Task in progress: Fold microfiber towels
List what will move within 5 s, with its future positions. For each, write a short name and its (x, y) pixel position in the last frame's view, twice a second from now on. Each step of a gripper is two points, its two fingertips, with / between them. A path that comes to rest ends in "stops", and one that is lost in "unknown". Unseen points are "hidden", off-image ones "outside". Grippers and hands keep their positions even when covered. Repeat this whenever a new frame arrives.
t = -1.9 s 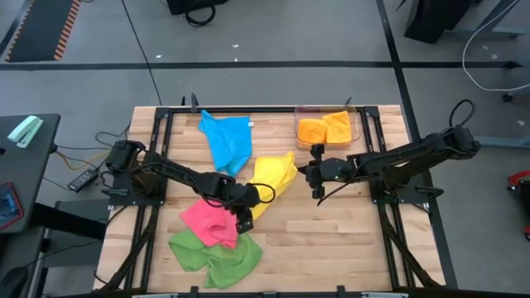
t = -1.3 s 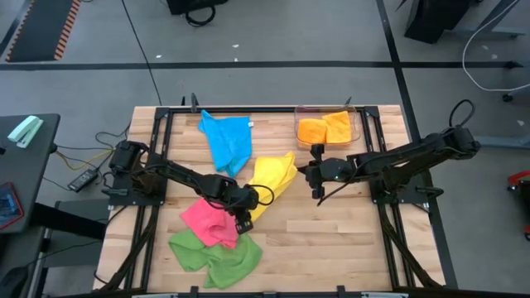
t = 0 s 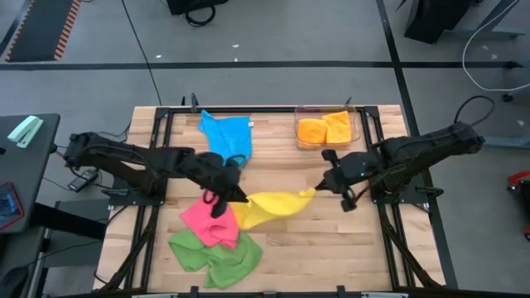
yellow microfiber towel: (267, 207) (279, 185) (268, 135) (285, 172) (297, 198) (300, 206) (292, 204) (288, 200) (286, 196) stops
robot's left gripper: (249, 202)/(248, 203) (251, 171)/(251, 171) (247, 138)/(247, 140) (271, 206)/(270, 208) (284, 245)/(283, 246) (280, 255)/(279, 256) (262, 225)/(262, 226) (251, 210)/(251, 211) (247, 192)/(247, 192) (243, 191)/(243, 192) (250, 186)/(249, 197)
robot's right gripper: (315, 190)/(315, 190) (321, 147)/(321, 146) (322, 114)/(322, 114) (340, 165)/(340, 165) (355, 201)/(355, 201) (354, 208)/(354, 208) (320, 187)/(320, 187) (309, 167)/(309, 167) (306, 156)/(306, 156) (305, 157)/(305, 153) (310, 162)/(309, 153)

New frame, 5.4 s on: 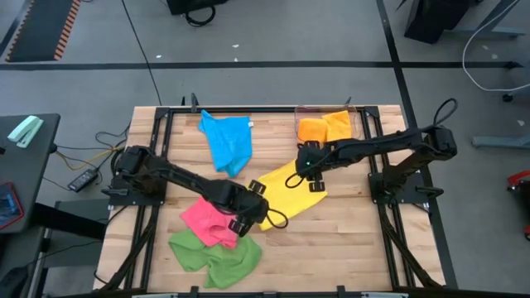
yellow microfiber towel: (285, 194) (284, 194) (284, 194) (286, 194) (289, 196) (291, 196) (293, 196) (293, 195) (292, 197) (294, 199) (296, 204)
robot's left gripper: (260, 205)/(255, 214) (261, 206)/(254, 214) (260, 206)/(254, 213) (257, 210)/(256, 211) (266, 209)/(266, 210) (273, 213)/(273, 213) (278, 212)/(278, 212) (272, 210)/(272, 212) (267, 209)/(267, 221) (269, 204)/(270, 214) (275, 208)/(275, 212)
robot's right gripper: (304, 175)/(303, 166) (303, 173)/(303, 164) (305, 173)/(305, 164) (303, 189)/(301, 179) (294, 220)/(291, 210) (285, 226)/(285, 212) (282, 219)/(284, 206) (283, 214)/(283, 214) (293, 216)/(293, 215) (297, 224)/(297, 223) (303, 229)/(303, 228)

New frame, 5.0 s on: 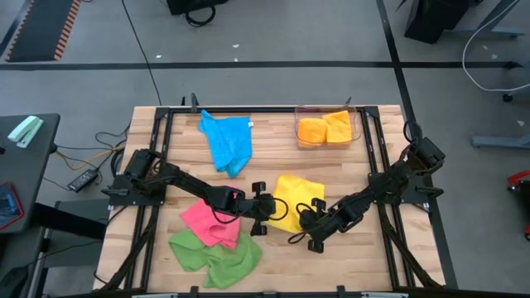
robot's left gripper: (275, 208)/(275, 212) (279, 201)/(279, 205) (280, 195)/(280, 198) (279, 198)/(279, 200) (279, 200)/(279, 202) (279, 204)/(278, 205) (281, 204)/(281, 205) (285, 213)/(285, 214) (281, 220)/(281, 221) (279, 225)/(279, 225) (283, 220)/(283, 220)
robot's right gripper: (303, 229)/(303, 228) (307, 227)/(307, 227) (307, 228)/(307, 228) (312, 225)/(312, 225) (317, 222)/(317, 214) (319, 218)/(319, 208) (314, 212)/(312, 203) (309, 202)/(307, 193) (308, 201)/(306, 192) (306, 201)/(304, 192) (310, 205)/(307, 196)

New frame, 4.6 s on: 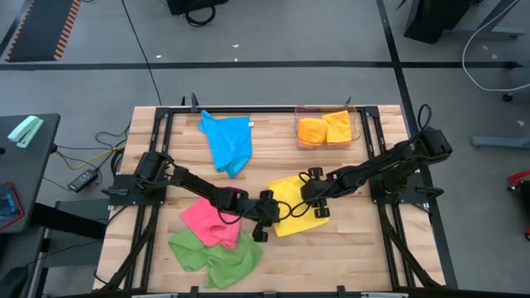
yellow microfiber towel: (297, 204) (297, 204) (296, 204) (296, 204) (296, 203) (296, 206) (310, 227) (324, 246) (319, 244) (316, 239) (320, 236)
robot's right gripper: (308, 200)/(306, 191) (311, 212)/(308, 202) (306, 232)/(302, 222) (302, 234)/(295, 220) (301, 222)/(297, 213) (302, 223)/(301, 222) (317, 242)/(316, 241) (332, 258)/(331, 258) (321, 252)/(321, 251) (314, 240)/(313, 240) (320, 236)/(316, 229)

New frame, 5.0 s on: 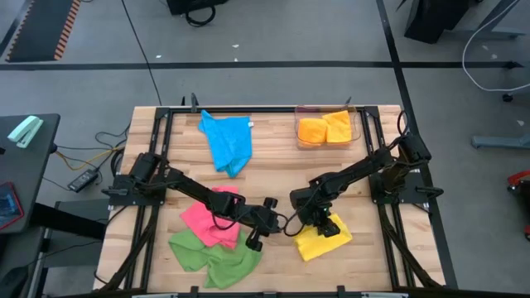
yellow microfiber towel: (320, 236) (323, 238) (324, 238) (324, 238) (325, 238) (324, 236) (323, 236) (324, 235) (324, 234) (323, 233) (316, 224)
robot's right gripper: (320, 236)/(316, 229) (328, 223)/(324, 215) (312, 240)/(307, 231) (315, 248)/(310, 240) (315, 245)/(311, 239) (327, 234)/(325, 229) (326, 230)/(324, 226) (307, 244)/(303, 235) (306, 245)/(301, 233) (327, 237)/(321, 226) (327, 233)/(323, 222)

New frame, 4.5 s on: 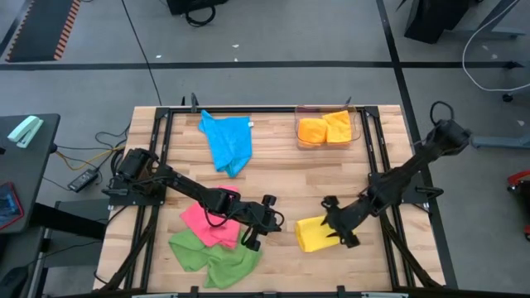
yellow microfiber towel: (323, 233) (316, 224) (308, 216) (301, 208) (301, 204) (301, 200) (300, 198) (300, 197) (300, 201) (301, 211) (302, 220)
robot's left gripper: (281, 230)/(281, 231) (281, 230)/(281, 230) (282, 229)/(281, 231) (281, 229)/(281, 231) (281, 229)/(281, 231) (281, 229)/(280, 230) (273, 221)/(272, 222) (259, 203)/(259, 204) (255, 200)/(255, 202) (260, 210)/(259, 212) (288, 218)/(287, 223)
robot's right gripper: (327, 237)/(321, 226) (327, 233)/(323, 222) (312, 211)/(306, 201) (322, 215)/(316, 205) (320, 186)/(315, 178) (305, 202)/(302, 191) (293, 224)/(291, 212) (291, 224)/(290, 213) (292, 222)/(292, 213) (296, 222)/(295, 220) (304, 245)/(302, 243)

